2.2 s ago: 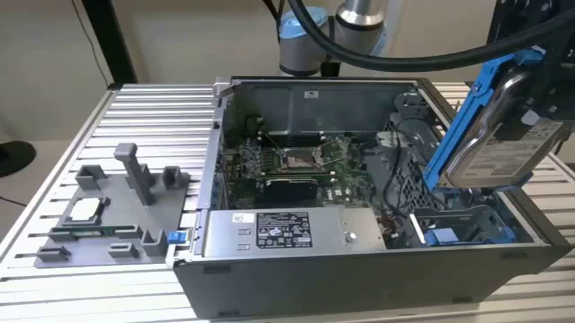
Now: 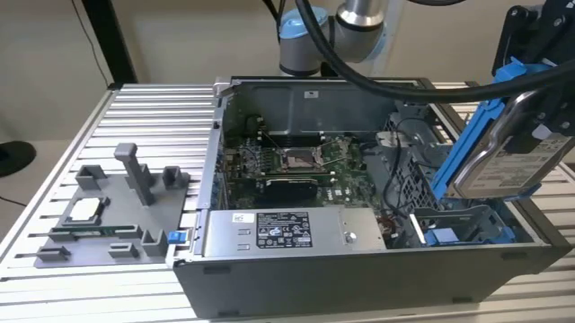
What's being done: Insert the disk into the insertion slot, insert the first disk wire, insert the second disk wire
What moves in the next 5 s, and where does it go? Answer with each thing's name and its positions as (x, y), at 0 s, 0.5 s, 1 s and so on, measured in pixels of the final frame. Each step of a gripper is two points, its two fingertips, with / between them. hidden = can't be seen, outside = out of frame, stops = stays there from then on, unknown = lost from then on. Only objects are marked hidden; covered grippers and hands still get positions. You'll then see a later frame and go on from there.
hard disk in blue caddy: (509, 136) (507, 142) (505, 148) (505, 148) (500, 156) (496, 163) (491, 170) (488, 174) (485, 179) (482, 183) (479, 187)
gripper: (505, 140)/(505, 140) (504, 147)/(504, 147) (502, 152)/(502, 152) (500, 154)/(500, 154) (495, 161)/(495, 161) (490, 166)/(490, 166) (485, 170)/(485, 170) (483, 174)/(483, 174) (479, 177)/(479, 177) (476, 180)/(476, 180) (472, 185)/(472, 185)

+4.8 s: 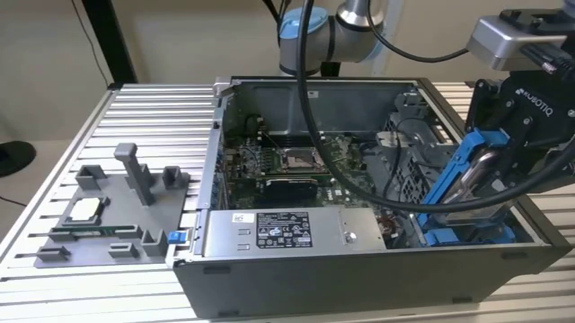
hard disk in blue caddy: (480, 186) (478, 189) (475, 193) (441, 240) (439, 246) stops
gripper: (474, 183)/(474, 183) (470, 188)/(470, 188) (469, 189)/(469, 189) (459, 154)/(499, 211) (465, 144)/(508, 201) (463, 141)/(507, 197) (459, 141)/(504, 194) (453, 139)/(498, 190) (449, 141)/(494, 192) (446, 144)/(489, 194) (445, 144)/(489, 194)

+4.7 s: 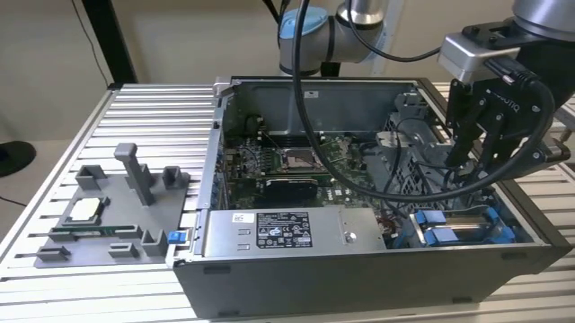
gripper: (445, 144)/(489, 194) (445, 144)/(490, 194) (445, 144)/(491, 194) (444, 144)/(492, 193) (444, 144)/(493, 193) (444, 144)/(493, 193) (444, 144)/(492, 192) (444, 143)/(494, 192) (444, 143)/(494, 192) (462, 173)/(462, 173) (462, 173)/(462, 173)

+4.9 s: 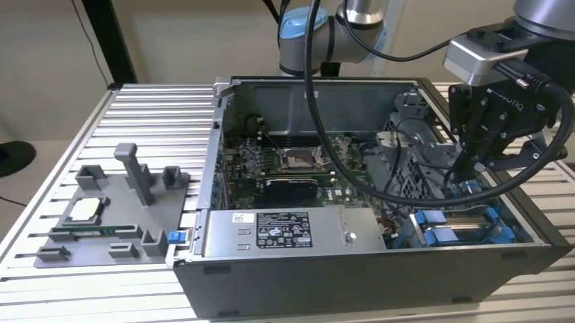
gripper: (462, 173)/(462, 173) (462, 173)/(462, 173) (468, 175)/(468, 175) (475, 177)/(475, 177) (481, 180)/(481, 180) (484, 183)/(484, 183) (485, 186)/(485, 186) (485, 188)/(485, 188) (485, 190)/(485, 190) stops

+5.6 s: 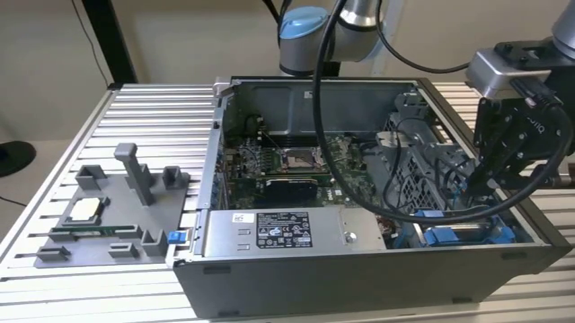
gripper: (476, 186)/(476, 186) (482, 187)/(482, 187) (483, 187)/(483, 187) (482, 189)/(482, 189) (482, 193)/(482, 193) (483, 196)/(483, 196) (479, 200)/(479, 200) (476, 202)/(476, 202) stops

